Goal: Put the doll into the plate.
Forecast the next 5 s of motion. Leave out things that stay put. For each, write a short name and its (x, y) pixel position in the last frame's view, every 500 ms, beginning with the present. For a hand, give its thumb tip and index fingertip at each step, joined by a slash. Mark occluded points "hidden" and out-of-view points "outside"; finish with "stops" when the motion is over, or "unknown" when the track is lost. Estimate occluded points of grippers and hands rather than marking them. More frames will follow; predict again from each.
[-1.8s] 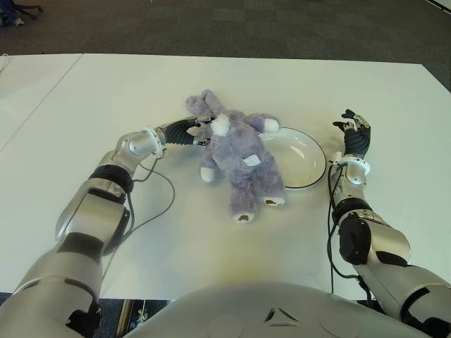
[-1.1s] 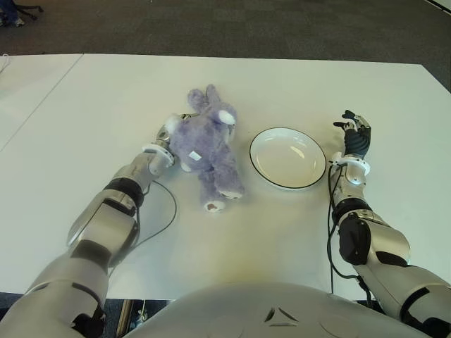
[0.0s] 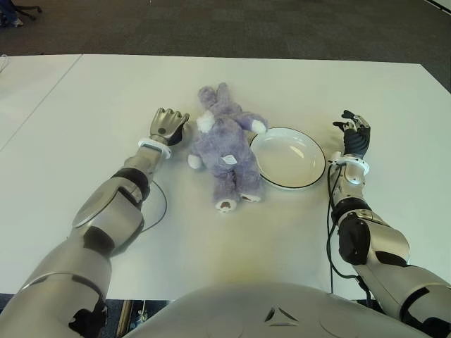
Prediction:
left robot hand: (183, 128)/(188, 117) (178, 117)/(183, 108) (176, 95)/(182, 85) (182, 96)/(186, 83) (188, 108)/(184, 77) (185, 113)/(184, 76) (185, 122)/(187, 87) (189, 131)/(194, 95) (193, 141)/(200, 102) (196, 141)/(205, 93) (199, 138)/(205, 85)

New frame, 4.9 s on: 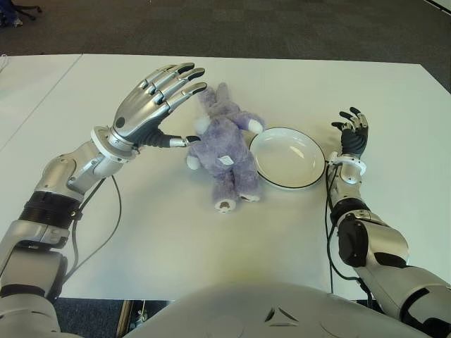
purple plush bunny doll: (224, 145) (224, 145) (228, 145) (231, 145) (235, 144) (237, 140) (236, 133) (233, 129) (229, 126) (222, 122) (216, 120)
white plate with dark rim: (288, 158) (288, 158) (288, 158) (288, 158) (288, 158) (289, 156) (289, 152) (289, 150) stops
left robot hand: (200, 139)/(206, 86) (197, 135)/(201, 80) (210, 144)/(217, 97) (223, 153)/(233, 114) (236, 158)/(247, 126) (240, 148)/(246, 122) (240, 141)/(240, 118) (237, 137)/(235, 115) (230, 133)/(229, 110) (220, 121)/(223, 102) (218, 105)/(227, 94)

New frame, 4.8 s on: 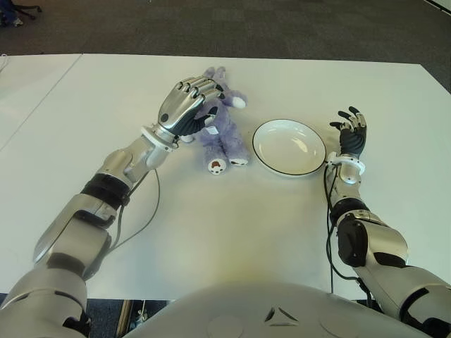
purple plush bunny doll: (216, 120) (216, 120) (216, 120) (216, 120) (216, 120) (216, 120) (214, 120) (214, 120) (224, 116) (235, 110) (238, 105)
left robot hand: (215, 108)/(223, 96) (222, 99)/(233, 90) (228, 89)/(243, 84) (229, 91)/(243, 82) (220, 108)/(228, 87) (211, 125)/(213, 92) (202, 132)/(204, 102) (204, 134)/(204, 104) (219, 134)/(218, 104) (228, 127)/(231, 98) (229, 123)/(235, 94)

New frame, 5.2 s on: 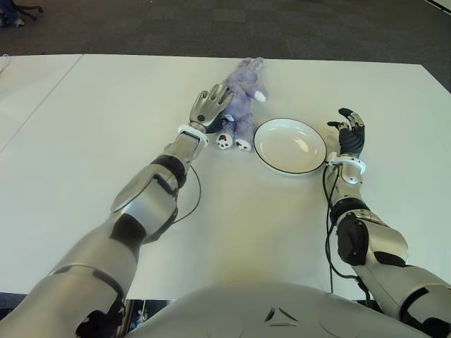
purple plush bunny doll: (238, 104) (234, 101) (231, 100) (230, 101) (229, 104) (227, 106) stops
left robot hand: (228, 121)/(234, 94) (221, 118)/(224, 92) (216, 117)/(218, 90) (214, 115)/(217, 89) (213, 106)/(222, 84) (209, 101)/(222, 82) (202, 103)/(215, 87) (197, 100)/(209, 85) (189, 91)/(196, 78) (188, 92)/(183, 65) (196, 100)/(185, 65)
right robot hand: (327, 124)/(339, 111) (327, 124)/(338, 111) (329, 124)/(340, 111) (330, 124)/(340, 111) (329, 124)/(339, 111) (328, 124)/(338, 111) (328, 124)/(337, 112) (328, 124)/(337, 112) (327, 124)/(336, 112) (323, 123)/(330, 112) (321, 123)/(327, 112)

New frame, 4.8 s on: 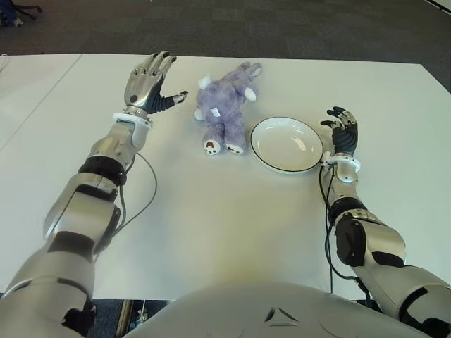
purple plush bunny doll: (226, 106) (226, 106) (228, 106) (232, 107) (234, 108) (238, 109) stops
left robot hand: (187, 93)/(175, 58) (208, 110)/(199, 77) (211, 105)/(206, 78) (218, 111)/(211, 82) (221, 114)/(213, 84) (227, 116)/(219, 86) (230, 118)/(222, 88) (231, 114)/(227, 86) (229, 109)/(227, 84) (226, 105)/(224, 84) (224, 104)/(223, 84)
right robot hand: (321, 123)/(327, 112) (321, 123)/(328, 112) (322, 123)/(333, 110) (323, 123)/(334, 110) stops

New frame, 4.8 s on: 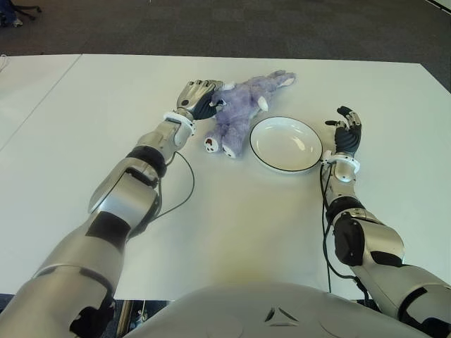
purple plush bunny doll: (240, 108) (240, 108) (232, 106) (229, 98) (226, 91) (225, 98) (223, 111) stops
left robot hand: (225, 104)/(223, 84) (223, 104)/(223, 84) (218, 95)/(220, 75) (220, 82)/(224, 63) (222, 69)/(228, 51) (231, 53)/(239, 39) (244, 35)/(257, 26) (253, 40)/(264, 30) (241, 61)/(247, 51) (230, 84)/(232, 68) (219, 107)/(222, 81)

